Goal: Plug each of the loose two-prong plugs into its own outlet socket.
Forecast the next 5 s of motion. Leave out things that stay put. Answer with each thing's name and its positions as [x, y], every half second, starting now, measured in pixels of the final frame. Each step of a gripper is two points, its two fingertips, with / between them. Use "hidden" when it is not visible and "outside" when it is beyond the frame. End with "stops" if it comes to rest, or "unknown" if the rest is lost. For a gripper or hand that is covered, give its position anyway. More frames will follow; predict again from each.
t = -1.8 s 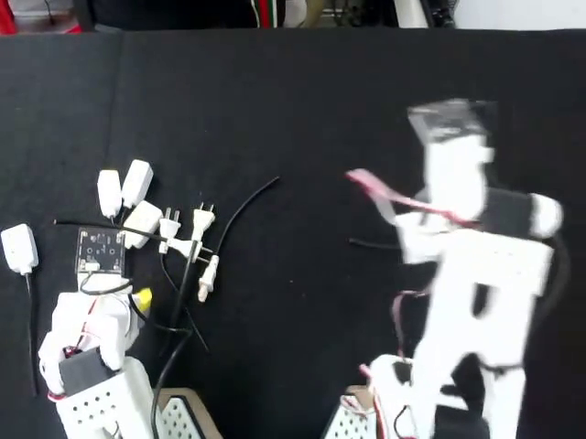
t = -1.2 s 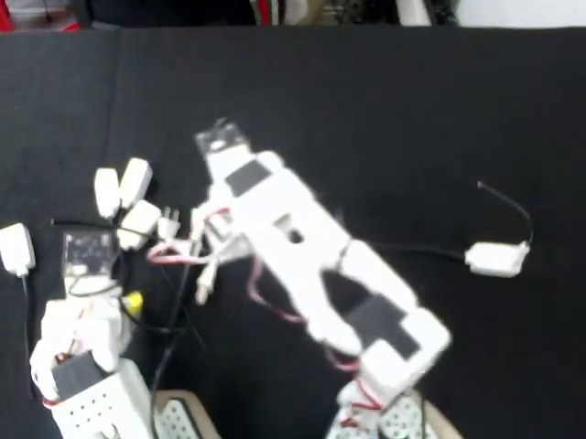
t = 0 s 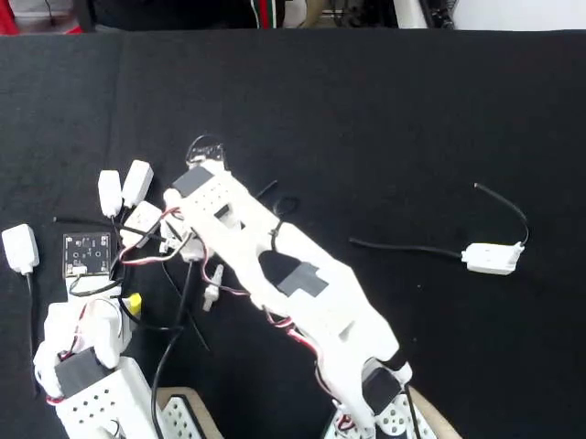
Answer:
white two-prong plug: [212, 287] [252, 306] [309, 278] [318, 270] [321, 277] [317, 265] [310, 247] [303, 229] hidden hidden [220, 222]
left gripper: [136, 295]/[120, 293] [136, 295]/[120, 293] [136, 295]/[120, 293] [136, 295]/[120, 293] [137, 296]/[121, 293] [137, 296]/[122, 294] [137, 296]/[122, 294] [137, 296]/[122, 294] [187, 253]/[163, 246] [203, 241]/[165, 230] [214, 229]/[164, 219]
right gripper: [214, 256]/[226, 255] [239, 277]/[251, 273] [294, 254]/[306, 248] [302, 247]/[314, 242] [306, 256]/[318, 249] [303, 243]/[315, 237] [297, 224]/[309, 219] [291, 206]/[303, 200] [224, 199]/[235, 192] [218, 206]/[231, 198] [223, 218]/[235, 209]

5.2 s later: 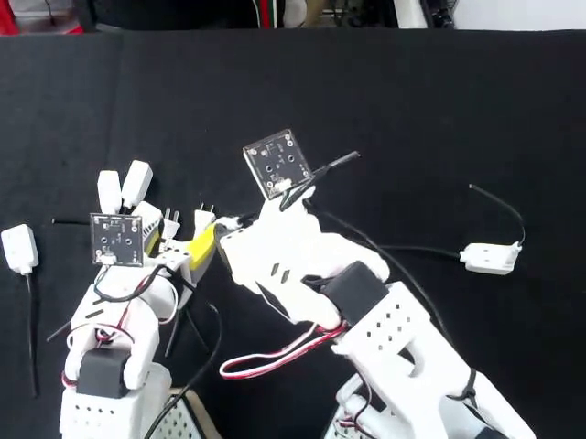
white outlet socket: [19, 249] [19, 249] [19, 249] [19, 249] [19, 249] [21, 249] hidden hidden hidden hidden [243, 295]
left gripper: [216, 224]/[162, 218] [166, 238]/[117, 235] [62, 266]/[22, 279] [54, 253]/[14, 264] [45, 239]/[7, 249] [52, 235]/[8, 246] [57, 247]/[22, 253] [106, 261]/[78, 259] [185, 277]/[162, 264] [264, 293]/[245, 269] [267, 305]/[244, 280]
right gripper: [231, 225]/[242, 216] [258, 199]/[269, 192] [266, 206]/[277, 199] [264, 208]/[275, 202] [262, 210]/[273, 204] [261, 211]/[272, 205] [261, 211]/[272, 205] [289, 206]/[300, 200] [335, 197]/[347, 193] [381, 187]/[394, 186] [381, 187]/[394, 186]

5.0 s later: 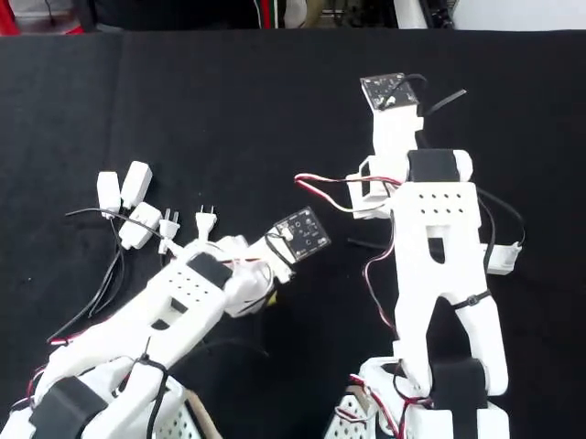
white outlet socket: [243, 295] [243, 295] [243, 295] [243, 295] [243, 295] [243, 295] [244, 299] [240, 306] [243, 307] [327, 273] [460, 288]
left gripper: [267, 305]/[244, 280] [274, 283]/[247, 262] [202, 259]/[172, 248] [144, 259]/[123, 257] [139, 271]/[121, 269] stops
right gripper: [381, 187]/[394, 186] [354, 197]/[367, 193] [293, 246]/[304, 239] [257, 280]/[268, 271] [255, 281]/[266, 273] [255, 280]/[266, 272] [257, 283]/[268, 274] [250, 294]/[261, 286] [252, 296]/[263, 288] [342, 260]/[354, 255] [480, 276]/[493, 277]

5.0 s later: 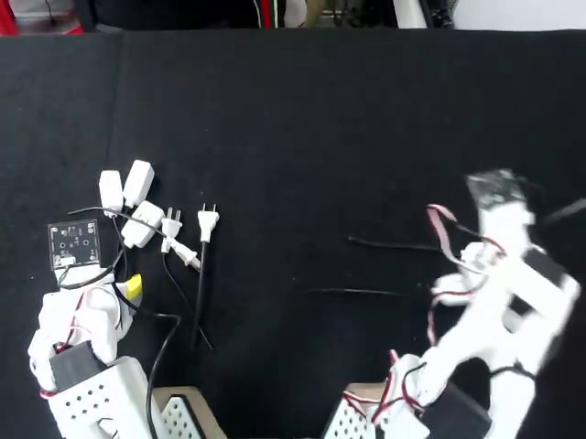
white outlet socket: [460, 288] [506, 309] [509, 310] hidden [509, 310] stops
white two-prong plug: [208, 222] [208, 222] [208, 222] [208, 222] [208, 222] [208, 222] [208, 222] [209, 221] [224, 211] [272, 189] [285, 204]
left gripper: [139, 275]/[123, 273] [139, 275]/[123, 273] [139, 275]/[123, 273] [114, 290]/[97, 293] [105, 295]/[89, 299] [110, 302]/[94, 305] [111, 303]/[95, 305] [111, 303]/[95, 305] [117, 292]/[100, 294] [148, 242]/[123, 240] [179, 205]/[138, 200]
right gripper: [480, 276]/[493, 277] [529, 295]/[542, 297] [529, 285]/[552, 288] [494, 267]/[517, 266] [349, 241]/[372, 234] [227, 221]/[252, 213] [199, 220]/[225, 216] [197, 224]/[221, 220] [214, 209]/[232, 205] [261, 187]/[279, 182] [274, 201]/[292, 196]

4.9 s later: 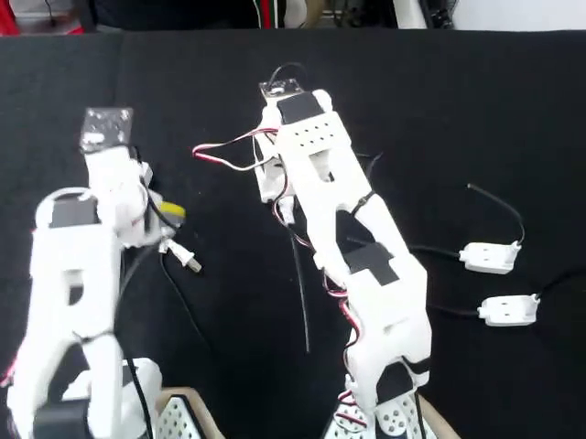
white two-prong plug: [285, 204] [285, 206] [285, 206] [304, 197] [333, 203] [347, 212] [346, 216] stops
white outlet socket: [136, 184] [136, 184] [135, 184] hidden [199, 233] [206, 248] [218, 273] [227, 293] [227, 293] hidden [233, 278]
white outlet socket: hidden [109, 193] hidden hidden [83, 208] stops
white two-prong plug: [184, 254] [184, 254] [184, 254] [176, 265] [172, 276] hidden hidden hidden hidden hidden hidden
left gripper: [184, 213]/[143, 207] [161, 171]/[117, 174] [155, 184]/[122, 180] [141, 163]/[112, 158] [186, 203]/[159, 190] [223, 249]/[200, 232] [230, 269]/[209, 252] [229, 300]/[217, 281] [212, 344]/[210, 317] [217, 330]/[215, 297] [224, 310]/[223, 270]
right gripper: [274, 200]/[292, 196] [274, 202]/[292, 198] [274, 202]/[292, 198] [293, 194]/[311, 189] [323, 200]/[341, 195] [337, 210]/[355, 204] [336, 214]/[355, 208] stops

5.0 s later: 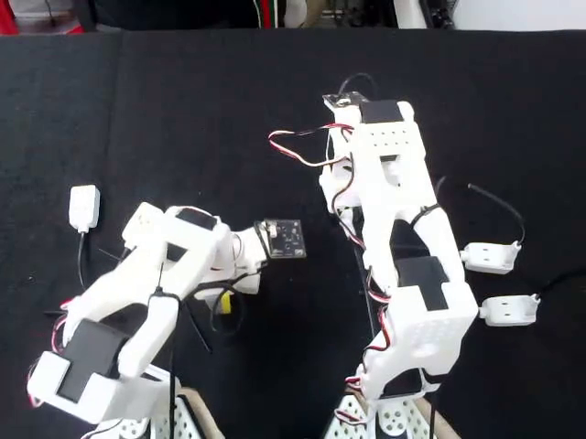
white two-prong plug: [346, 219] [346, 219] [346, 219] [346, 219] [346, 219] [316, 256] [316, 260] hidden [320, 259] [315, 250] [306, 237]
white outlet socket: [233, 278] hidden hidden [252, 244] stops
left gripper: [224, 309]/[223, 268] [234, 295]/[225, 263] [242, 280]/[226, 255] [246, 259]/[226, 238] [234, 249]/[214, 232] [183, 247]/[163, 241] [143, 264]/[127, 263] [138, 268]/[123, 267] stops
right gripper: [336, 217]/[354, 211] [336, 217]/[354, 211] [336, 217]/[354, 211] [336, 217]/[354, 211] [336, 217]/[354, 211] [306, 256]/[320, 246] [304, 262]/[318, 251] [313, 268]/[328, 258] [311, 263]/[327, 253] [307, 254]/[318, 241] [304, 244]/[309, 228]

